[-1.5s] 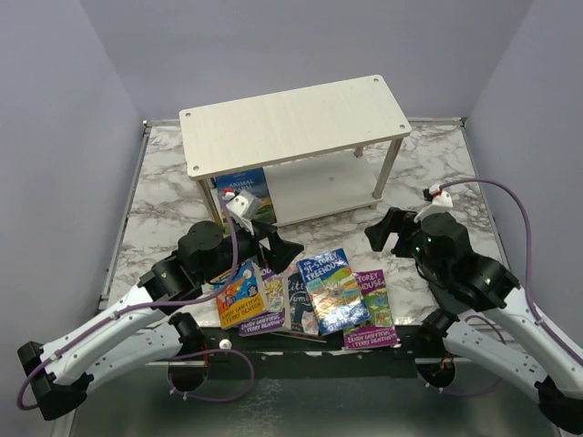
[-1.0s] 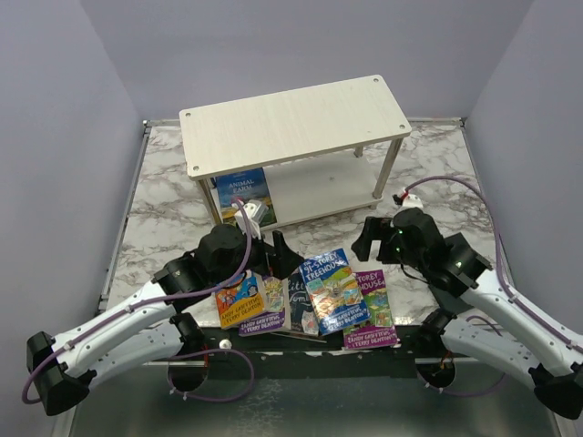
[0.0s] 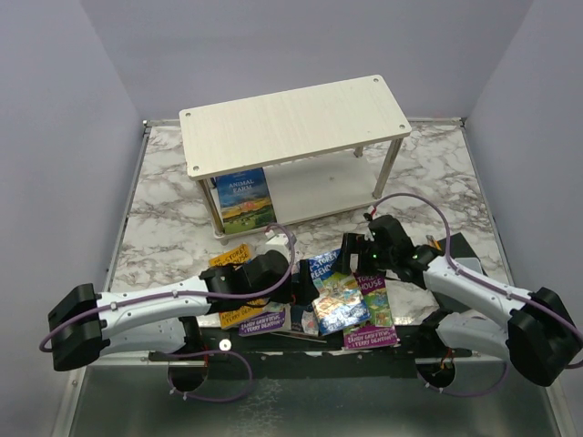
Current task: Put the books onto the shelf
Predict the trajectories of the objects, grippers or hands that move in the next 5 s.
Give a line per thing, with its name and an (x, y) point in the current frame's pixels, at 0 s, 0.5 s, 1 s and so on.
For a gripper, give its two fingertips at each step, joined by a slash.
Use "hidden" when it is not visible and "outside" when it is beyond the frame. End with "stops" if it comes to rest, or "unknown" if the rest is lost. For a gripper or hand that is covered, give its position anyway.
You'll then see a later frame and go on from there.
blue 91-Storey Treehouse book: (333, 291) (336, 292) (339, 292) (343, 292) (352, 270) (346, 260) (340, 251) (335, 243) (329, 235) (323, 227) (318, 221)
robot's left gripper: (290, 288)/(318, 292) (298, 287)/(320, 290) (308, 288)/(315, 288) (307, 287)/(321, 288) (308, 274)/(330, 278) (321, 274)/(333, 279) (327, 277)/(330, 278) (325, 276)/(327, 277) (320, 270)/(321, 272) (318, 260)/(319, 262) (316, 254)/(317, 256)
robot's right gripper: (332, 268)/(356, 270) (328, 270)/(348, 270) (335, 272)/(344, 272) (344, 273)/(346, 273) (355, 250)/(358, 249) (351, 238)/(353, 238) (344, 223)/(346, 223) (345, 225)/(349, 224) (343, 254)/(350, 248) (345, 269)/(344, 262) (347, 253)/(347, 247)

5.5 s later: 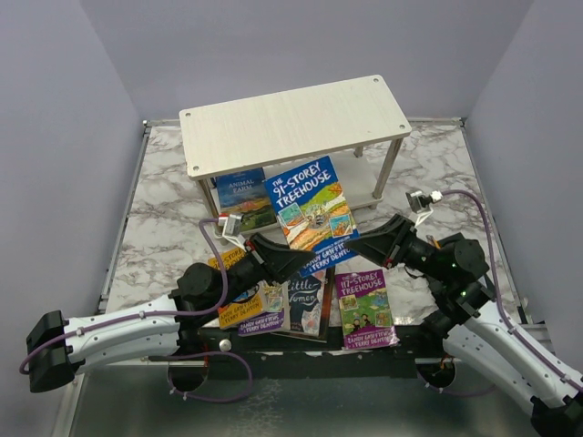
blue 91-Storey Treehouse book: (313, 216) (316, 219) (326, 216) (297, 213) (275, 205) (254, 196) (240, 191) stops
robot's left gripper: (313, 248)/(314, 250) (305, 246)/(310, 251) (272, 235)/(293, 237) (244, 219)/(275, 229) (249, 227)/(277, 247) (249, 228)/(276, 250) (246, 225)/(273, 245) stops
robot's right gripper: (344, 241)/(344, 240) (348, 241)/(348, 240) (346, 238)/(348, 239) (315, 228)/(317, 229) (286, 205)/(287, 207) (261, 203)/(263, 205) (256, 206)/(258, 208) (253, 205)/(255, 207) (255, 209)/(257, 210) (254, 209)/(256, 211) (246, 219)/(254, 224)

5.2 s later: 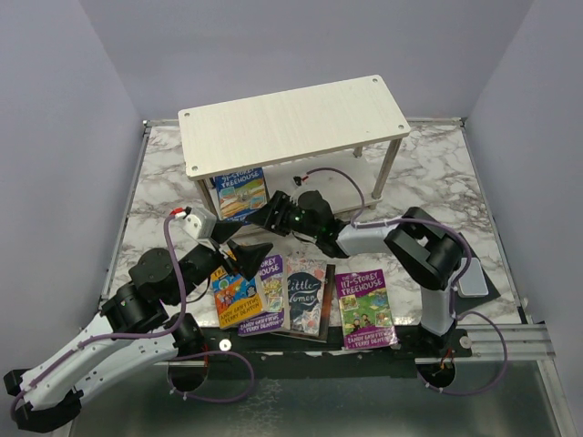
robot's left gripper: (244, 222)/(272, 242) (244, 222)/(271, 242) (245, 224)/(272, 244) (245, 224)/(272, 244) (245, 223)/(272, 244) (247, 224)/(274, 244) (254, 229)/(280, 242) (242, 263)/(270, 256) (211, 285)/(235, 264) (206, 292)/(228, 268) (210, 293)/(232, 270)
robot's right gripper: (246, 219)/(257, 224) (260, 212)/(276, 217) (262, 195)/(273, 198) (263, 200)/(271, 201) (260, 199)/(264, 199) (259, 198)/(266, 199) (281, 208)/(294, 209) (298, 226)/(311, 224) (267, 268)/(279, 262) (248, 279)/(261, 273) (249, 282)/(261, 276)

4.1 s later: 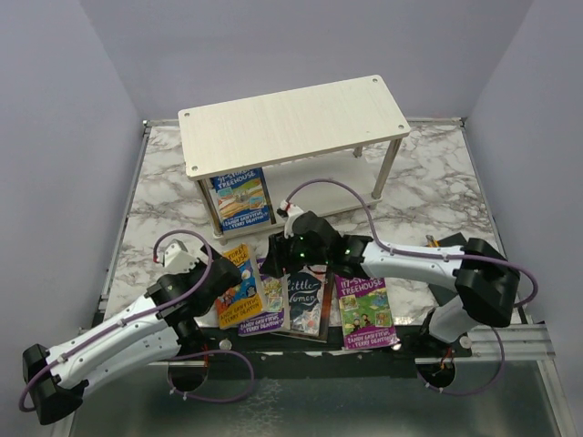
orange 130-Storey Treehouse book: (237, 287) (237, 286) (237, 285) (241, 285) (262, 282) (283, 280) (299, 279) (306, 280) (312, 280) stops
purple 52-Storey Treehouse book: (262, 296) (262, 296) (262, 296) (264, 296) (273, 296) (282, 296) (288, 296) (288, 296) (288, 296) (288, 296) (283, 295)
floral Little Women book: (302, 297) (302, 297) (302, 297) (304, 297) (311, 296) (317, 296) stops
robot's left gripper: (207, 287)/(230, 264) (208, 292)/(229, 268) (212, 293)/(233, 271) (217, 289)/(240, 269) (245, 285)/(268, 272) (271, 280)/(295, 274) (284, 275)/(307, 272) (288, 274)/(310, 272) (281, 277)/(306, 274) (293, 279)/(309, 277) (303, 283)/(306, 283)
robot's right gripper: (260, 271)/(272, 265) (246, 281)/(259, 274) (252, 281)/(260, 278) (259, 279)/(259, 279) (283, 271)/(283, 271) (313, 274)/(313, 274) (316, 280)/(330, 280) (323, 286)/(339, 288) (324, 287)/(337, 290) (325, 288)/(332, 290) (326, 288)/(331, 289)

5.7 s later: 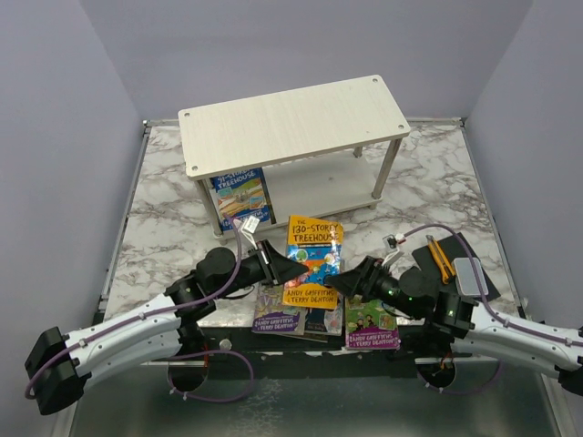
orange 130-Storey Treehouse book: (313, 262) (308, 252) (302, 246) (298, 244) (313, 241) (310, 229) (302, 246) (285, 199) (255, 94) (249, 104) (243, 114)
robot's left gripper: (305, 267)/(307, 267) (299, 256)/(300, 257) (295, 253)/(296, 253) (288, 250)/(288, 251) (272, 249)/(289, 249) (250, 222)/(278, 230) (231, 210)/(259, 228) (216, 209)/(245, 229) (223, 214)/(249, 235) (220, 206)/(244, 228) (226, 194)/(252, 214)
robot's right gripper: (326, 278)/(337, 278) (316, 287)/(319, 281) (317, 284)/(317, 276) (311, 270)/(311, 269) (320, 267)/(323, 266) (314, 254)/(318, 254) (320, 272)/(322, 269) (306, 229)/(309, 226) (267, 132)/(271, 130) (256, 133)/(259, 134) (253, 141)/(255, 143)

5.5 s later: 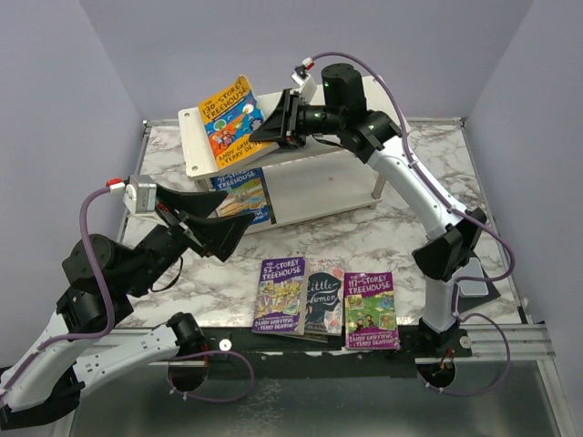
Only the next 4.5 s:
robot's right gripper: (251, 140)/(255, 143) (256, 137)/(268, 143) (268, 134)/(281, 137) (267, 146)/(276, 147) (267, 149)/(272, 149) (266, 149)/(272, 149) (266, 147)/(272, 148) (266, 147)/(272, 148) (263, 148)/(271, 149) (269, 139)/(284, 141)

